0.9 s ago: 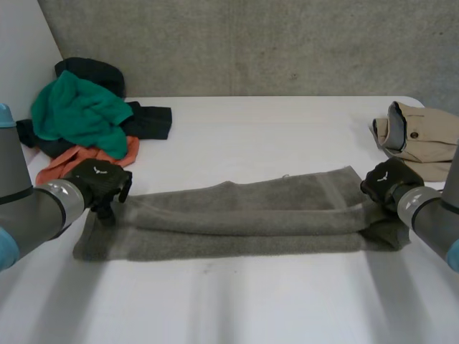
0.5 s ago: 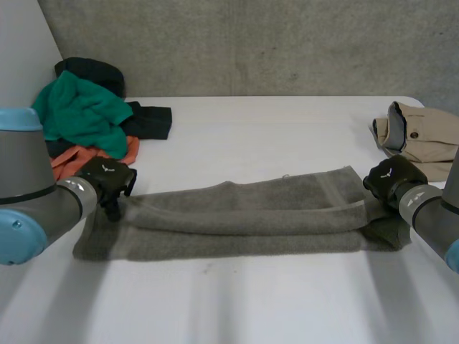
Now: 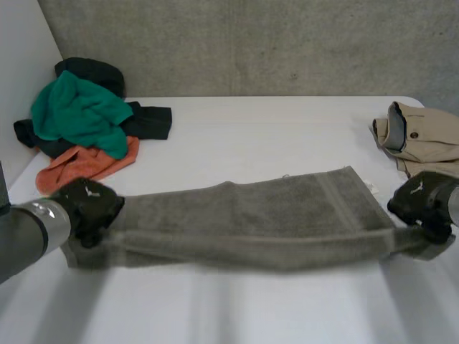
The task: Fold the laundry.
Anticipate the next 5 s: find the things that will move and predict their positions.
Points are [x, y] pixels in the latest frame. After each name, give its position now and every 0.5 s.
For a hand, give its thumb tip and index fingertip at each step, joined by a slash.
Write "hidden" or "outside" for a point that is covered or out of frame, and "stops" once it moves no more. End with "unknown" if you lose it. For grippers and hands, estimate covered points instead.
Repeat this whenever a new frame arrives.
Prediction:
grey towel: [252, 226] [237, 47] [237, 110] [238, 173] [238, 188] [238, 191] [237, 208] [240, 173] [247, 204] [251, 195] [255, 187]
left gloved robot hand: [93, 244]/[110, 224] outside outside [125, 203]/[141, 166] [117, 212]/[132, 181] [107, 223]/[121, 200] [112, 256]/[125, 235] [72, 188]/[86, 172] [108, 161]/[119, 142] [119, 188]/[128, 171] [130, 214]/[137, 199]
right gloved robot hand: [430, 236]/[412, 223] outside outside [391, 198]/[383, 184] [397, 199]/[388, 185] [404, 200]/[395, 186] [402, 219]/[392, 207] [458, 158]/[450, 141] [420, 145]/[408, 134] [407, 169]/[397, 157] [394, 192]/[386, 180]

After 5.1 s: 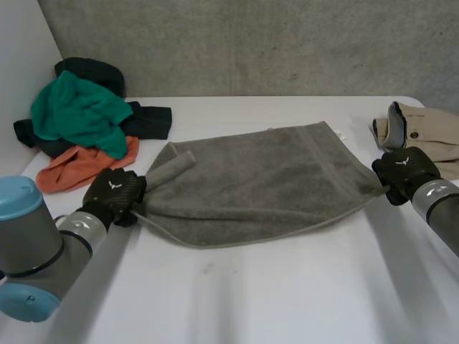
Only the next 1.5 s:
grey towel: [256, 185] [256, 186] [262, 206] [271, 234]
left gloved robot hand: [132, 219]/[138, 205] [126, 232]/[134, 217] [111, 242]/[123, 224] [95, 244]/[111, 224]
right gloved robot hand: [392, 197]/[384, 184] [394, 200]/[386, 187] [414, 211]/[402, 198] [439, 226]/[421, 212]

